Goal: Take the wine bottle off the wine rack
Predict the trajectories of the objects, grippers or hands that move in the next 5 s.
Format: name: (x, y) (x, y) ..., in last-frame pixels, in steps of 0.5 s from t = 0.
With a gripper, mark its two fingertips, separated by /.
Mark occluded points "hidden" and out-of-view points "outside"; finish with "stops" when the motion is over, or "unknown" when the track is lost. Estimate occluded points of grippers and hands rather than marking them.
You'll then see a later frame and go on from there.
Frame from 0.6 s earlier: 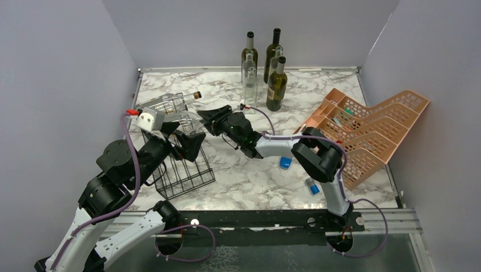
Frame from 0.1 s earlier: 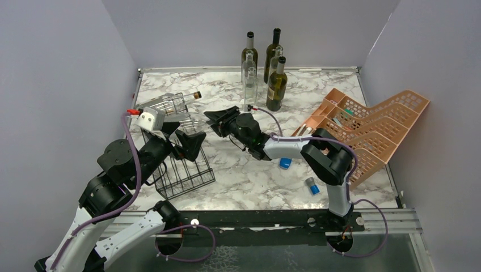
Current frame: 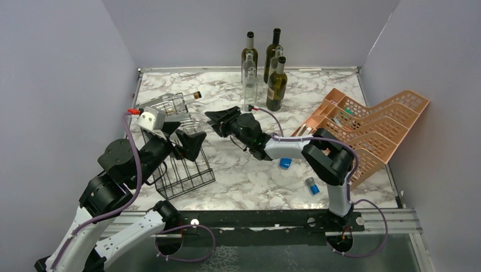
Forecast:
clear glass wine bottle: (183, 122) (197, 117) (213, 114) (239, 115) (257, 121) (267, 118) (274, 111) (282, 106) (275, 112) (277, 112) (280, 112)
robot's left gripper: (181, 122)/(206, 132) (183, 122)/(207, 132) (184, 122)/(208, 131) (185, 122)/(209, 131) (187, 122)/(211, 131) (189, 122)/(213, 131) (191, 123)/(215, 131) (194, 123)/(218, 131) stops
robot's right gripper: (206, 113)/(207, 120) (217, 110)/(218, 118) (238, 100)/(237, 108) (261, 100)/(261, 108) (277, 108)/(278, 116) (284, 103)/(287, 111) (287, 91)/(293, 97) (289, 85)/(297, 88) (274, 92)/(283, 91) (278, 94)/(287, 94) (273, 79)/(295, 80)

